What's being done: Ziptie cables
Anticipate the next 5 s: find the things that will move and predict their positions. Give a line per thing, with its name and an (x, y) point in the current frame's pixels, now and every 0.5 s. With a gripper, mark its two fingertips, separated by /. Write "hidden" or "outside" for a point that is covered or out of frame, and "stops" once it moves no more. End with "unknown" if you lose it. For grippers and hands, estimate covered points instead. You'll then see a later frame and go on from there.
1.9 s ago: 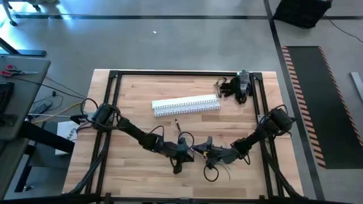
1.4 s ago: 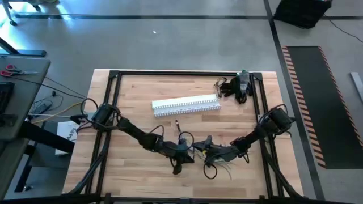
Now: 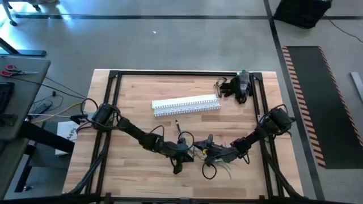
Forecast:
left gripper: (194, 161)/(193, 159) (194, 161)/(193, 159) (194, 161)/(193, 159) (194, 161)/(193, 159) (194, 160)/(193, 158) (195, 158)/(194, 156) (195, 158)/(194, 157) (196, 157)/(195, 155) (195, 155)/(194, 153) stops

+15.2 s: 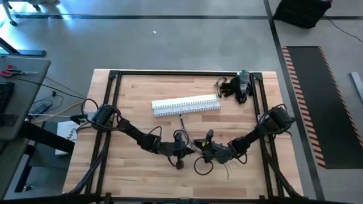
left gripper: (196, 151)/(192, 148) (195, 153)/(193, 151) (195, 154)/(193, 152) (194, 154)/(193, 152) (194, 156)/(192, 155) stops
right gripper: (193, 140)/(193, 142) (191, 139)/(192, 145) (190, 141)/(191, 143) (190, 142)/(191, 144) (190, 144)/(190, 146) (189, 149)/(189, 151) stops

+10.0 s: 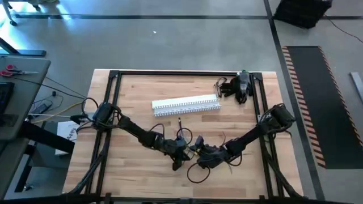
left gripper: (190, 159)/(189, 158) (189, 159)/(188, 157) (189, 157)/(188, 155) (190, 154)/(189, 151) (191, 151)/(189, 148) stops
right gripper: (189, 147)/(190, 149) (187, 149)/(188, 151) (187, 152)/(188, 154) (188, 155)/(188, 159) (188, 157)/(188, 162) (185, 155)/(186, 158) (186, 154)/(186, 156) (186, 152)/(187, 154) (185, 156)/(186, 157) (187, 161)/(188, 163) (188, 166)/(189, 168)

